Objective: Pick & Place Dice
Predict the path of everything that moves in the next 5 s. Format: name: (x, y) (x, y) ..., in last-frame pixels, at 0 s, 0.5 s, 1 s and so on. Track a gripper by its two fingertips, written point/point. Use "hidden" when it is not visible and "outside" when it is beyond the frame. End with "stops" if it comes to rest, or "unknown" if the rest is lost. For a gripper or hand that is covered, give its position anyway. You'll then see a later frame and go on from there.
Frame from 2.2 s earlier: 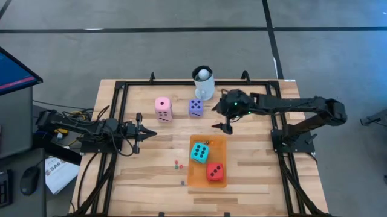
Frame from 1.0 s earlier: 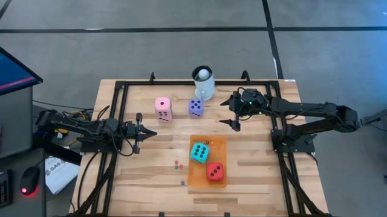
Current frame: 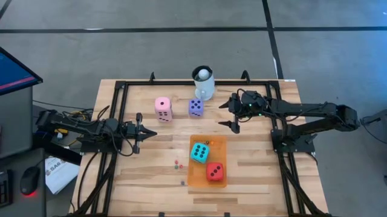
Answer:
large teal die: (200, 153) (200, 153) (200, 153) (200, 153) (200, 153) (200, 153) (200, 153) (200, 155) (200, 158) (200, 162) (200, 162)
robot's left gripper: (157, 134)/(157, 134) (157, 134)/(157, 134) (158, 131)/(158, 131) (170, 134)/(170, 134) (179, 134)/(179, 134) stops
robot's right gripper: (218, 123)/(219, 108) (218, 120)/(219, 111) (218, 118)/(219, 113) (218, 118)/(219, 113) (215, 123)/(215, 121) (211, 130)/(211, 130) (204, 138)/(204, 138) (200, 140)/(200, 140) (203, 143)/(203, 143) (204, 153)/(204, 153) (202, 146)/(202, 146)

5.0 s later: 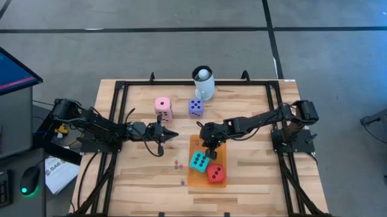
robot's right gripper: (202, 146)/(202, 146) (202, 150)/(202, 150) (201, 158)/(201, 158) (201, 158)/(201, 158) (214, 152)/(214, 152) (219, 162)/(219, 162) (216, 166)/(216, 166) (217, 168)/(217, 168) (218, 161)/(218, 161) (207, 152)/(207, 152) (200, 155)/(200, 155)

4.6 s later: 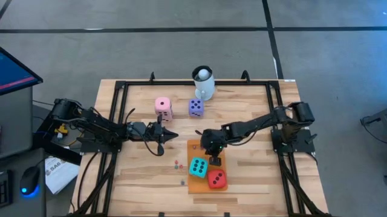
large teal die: (198, 167) (198, 168) (199, 174) (199, 175) (199, 177) (199, 178) (199, 178) (200, 180) (201, 184) (201, 183) (202, 180)
robot's right gripper: (205, 155)/(205, 155) (200, 158)/(200, 158) (201, 165)/(201, 165) (198, 163)/(198, 163) (201, 171)/(201, 171) (198, 165)/(198, 165) (199, 169)/(199, 169) (200, 172)/(200, 172) (202, 174)/(202, 174) (204, 177)/(204, 177) (207, 156)/(207, 156)

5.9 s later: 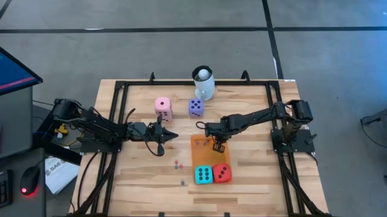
robot's left gripper: (178, 136)/(178, 136) (178, 136)/(178, 136) (178, 136)/(178, 136) (178, 136)/(178, 136) (178, 136)/(178, 136) (178, 136)/(178, 136) (179, 130)/(179, 130) (178, 118)/(178, 118) (178, 115)/(178, 115) stops
robot's right gripper: (219, 137)/(219, 137) (221, 136)/(221, 136) (222, 136)/(222, 136) (216, 125)/(216, 125) (220, 117)/(220, 117) (224, 114)/(224, 114) (233, 108)/(233, 108) (239, 103)/(239, 103) (240, 105)/(240, 105) stops

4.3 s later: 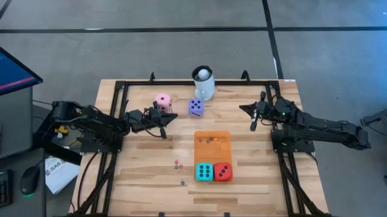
robot's left gripper: (178, 115)/(178, 115) (178, 115)/(178, 115) (178, 115)/(178, 115) (177, 112)/(178, 116) (177, 110)/(180, 122) (176, 109)/(180, 124) (176, 109)/(180, 124) (176, 104)/(180, 120) (175, 102)/(179, 119) (163, 92)/(169, 108) (163, 82)/(172, 96)

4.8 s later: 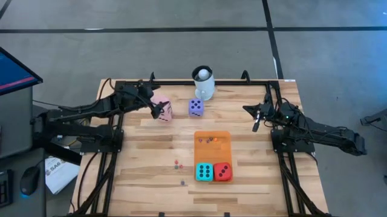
robot's left gripper: (161, 87)/(169, 101) (163, 82)/(174, 94) (164, 80)/(176, 90) (158, 83)/(172, 90) (160, 89)/(173, 96) (155, 91)/(169, 98) (152, 96)/(166, 101) (154, 97)/(168, 102) (154, 97)/(168, 103) stops

